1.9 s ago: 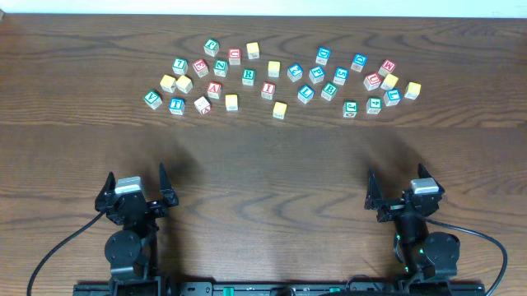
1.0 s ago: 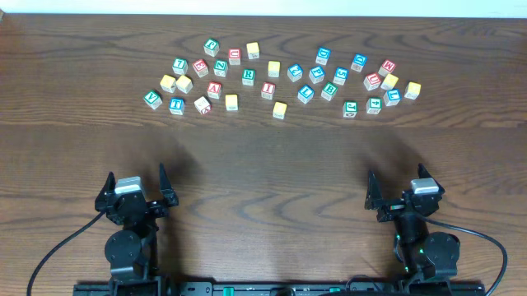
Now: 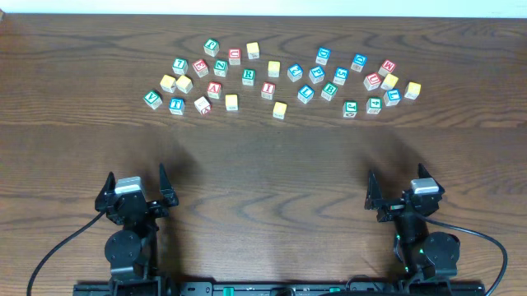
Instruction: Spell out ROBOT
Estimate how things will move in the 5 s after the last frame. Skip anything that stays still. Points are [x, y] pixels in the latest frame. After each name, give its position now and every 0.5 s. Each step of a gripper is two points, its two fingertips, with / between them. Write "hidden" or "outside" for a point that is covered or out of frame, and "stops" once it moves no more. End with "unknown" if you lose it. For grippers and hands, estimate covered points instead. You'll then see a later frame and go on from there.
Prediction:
robot's left gripper: [114, 174]/[160, 166] [114, 174]/[160, 166] [114, 174]/[160, 166] [114, 174]/[160, 166] [114, 175]/[159, 167] [107, 169]/[155, 160] [108, 140]/[158, 136] [112, 110]/[162, 109] [119, 80]/[166, 78] [141, 68]/[181, 64] [149, 58]/[189, 55]
robot's right gripper: [373, 170]/[417, 166] [375, 170]/[419, 166] [375, 170]/[419, 166] [376, 168]/[421, 165] [379, 166]/[425, 162] [382, 164]/[429, 160] [391, 153]/[442, 150] [389, 119]/[439, 115] [373, 83]/[420, 77] [352, 68]/[390, 66] [349, 71]/[387, 68]

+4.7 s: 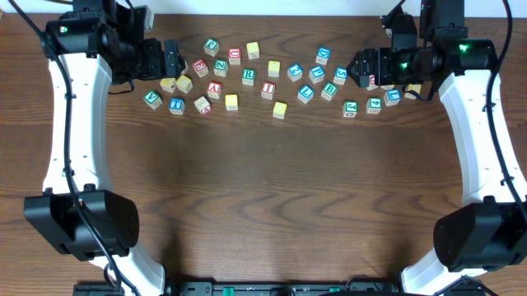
green R block: [248, 77] [248, 77] [248, 77] hidden hidden hidden hidden hidden hidden hidden [214, 130]
robot's left gripper: [143, 70]/[182, 66] [167, 50]/[209, 50] [215, 55]/[248, 58] [231, 61]/[258, 65] [235, 69]/[256, 72] [237, 68]/[257, 71] [240, 71]/[254, 73] [242, 71]/[252, 72] [237, 53]/[248, 55] [221, 64]/[232, 65] [208, 124]/[219, 124]

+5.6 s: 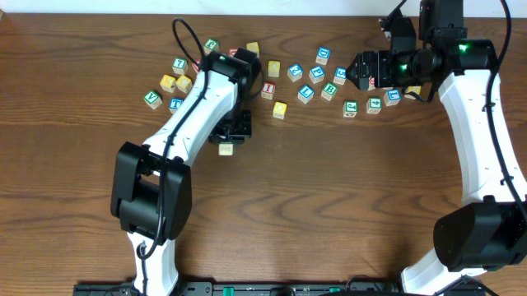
robot's left gripper: [220, 143]/[231, 143] [223, 149]/[233, 149] [231, 132]/[241, 132] [230, 138]/[240, 139] [231, 139]/[241, 139] [230, 139]/[241, 140] [227, 141]/[243, 142] [223, 127]/[251, 129] [203, 103]/[239, 104] [150, 79]/[191, 75] [173, 65]/[212, 65]

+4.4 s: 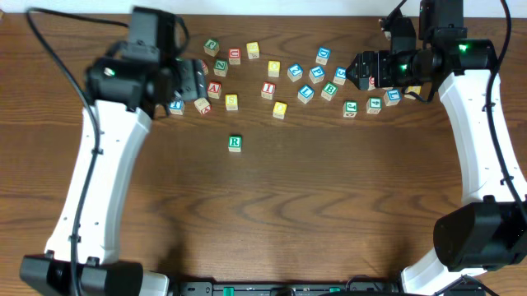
yellow O block: [280, 110] [280, 110] [280, 110] [280, 110] [280, 110] [280, 110] [280, 110] [280, 110] [268, 124] [259, 138] [255, 144]
robot's left gripper: [156, 83]/[196, 79] [168, 69]/[206, 67] [204, 43]/[242, 43] [244, 77]/[274, 79] [259, 101]/[284, 102] [264, 105]/[289, 105] [272, 106]/[286, 107] [274, 106]/[283, 107] [263, 122]/[272, 123] [255, 133]/[264, 134] [251, 139]/[260, 140]

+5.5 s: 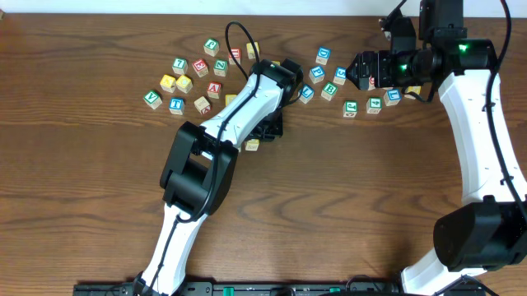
robot's left gripper: [248, 139]/[257, 140] [246, 143]/[255, 143] [244, 145]/[256, 146] [245, 144]/[259, 144] [241, 114]/[257, 114] [209, 96]/[225, 97] [174, 92]/[190, 90] [134, 88]/[151, 83] [120, 91]/[138, 85] stops
robot's right gripper: [349, 74]/[386, 72] [349, 74]/[386, 72] [349, 74]/[386, 72] [349, 74]/[386, 72] [349, 74]/[386, 72] [349, 74]/[386, 72] [349, 74]/[386, 72] [349, 71]/[386, 69] [341, 58]/[374, 63] [329, 57]/[361, 66] [327, 76]/[348, 84]

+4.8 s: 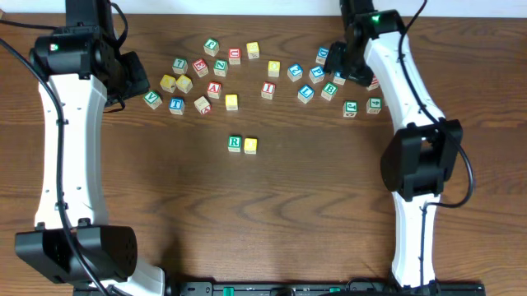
green B block: [329, 91] [329, 91] [330, 93] [330, 95] [315, 106] [291, 123] [272, 137] [268, 139] [265, 142] stops
robot's right gripper: [331, 71]/[355, 79] [324, 80]/[343, 87] [327, 86]/[339, 90] [331, 88]/[337, 89] [320, 88]/[326, 89] [284, 120]/[291, 119] [268, 131]/[274, 130] [262, 142]/[269, 141] [259, 139]/[266, 138] stops

